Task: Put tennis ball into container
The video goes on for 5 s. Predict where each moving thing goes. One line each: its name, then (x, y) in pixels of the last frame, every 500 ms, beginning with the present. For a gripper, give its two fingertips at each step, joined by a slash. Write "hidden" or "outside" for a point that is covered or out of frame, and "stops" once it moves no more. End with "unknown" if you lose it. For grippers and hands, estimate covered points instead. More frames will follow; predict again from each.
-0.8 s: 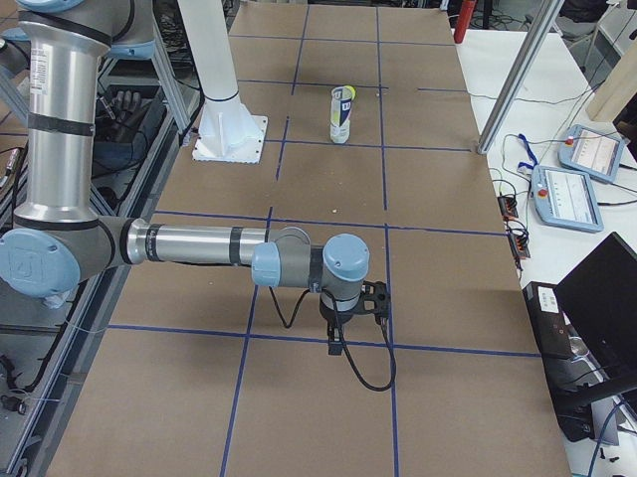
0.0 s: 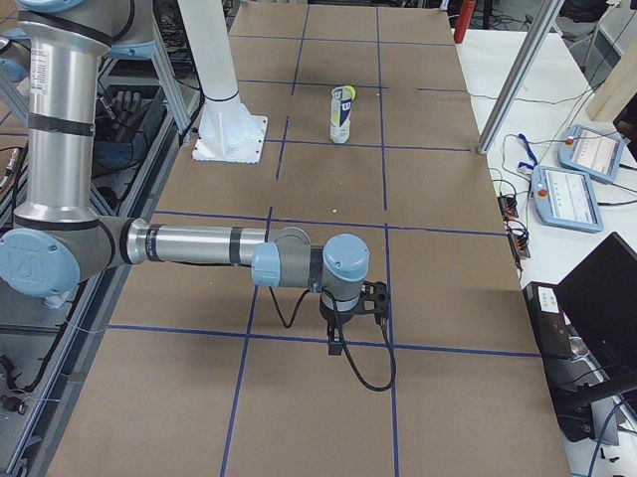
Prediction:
yellow tennis ball: (347, 93) (347, 93) (347, 93) (347, 93) (347, 93) (347, 93) (347, 92) (347, 91) (347, 90) (349, 81) (351, 73)
right gripper: outside outside outside outside (359, 78)/(358, 71) (354, 90)/(353, 83) (350, 95)/(349, 88) (348, 94)/(348, 87) (347, 93)/(347, 86) (348, 84)/(347, 77) (352, 78)/(350, 70)

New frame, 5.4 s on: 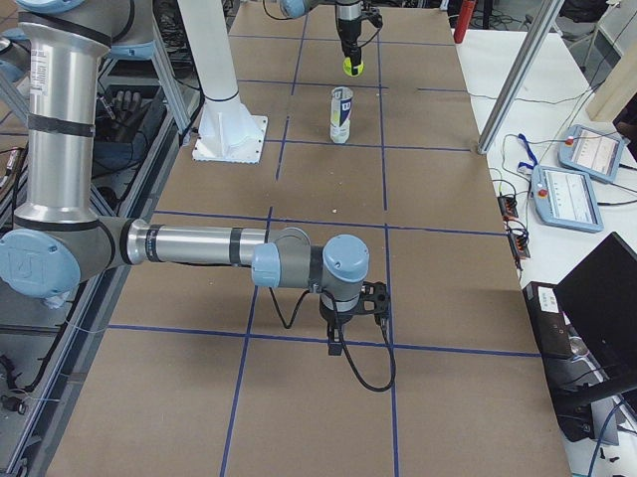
yellow tennis ball: (353, 67) (347, 75) (340, 83) (341, 89) (341, 96) stops
right gripper: (355, 74)/(352, 65) (349, 81)/(346, 72) (343, 88)/(340, 79) (352, 75)/(349, 66) (361, 62)/(358, 53) (365, 56)/(363, 46) outside outside outside outside outside

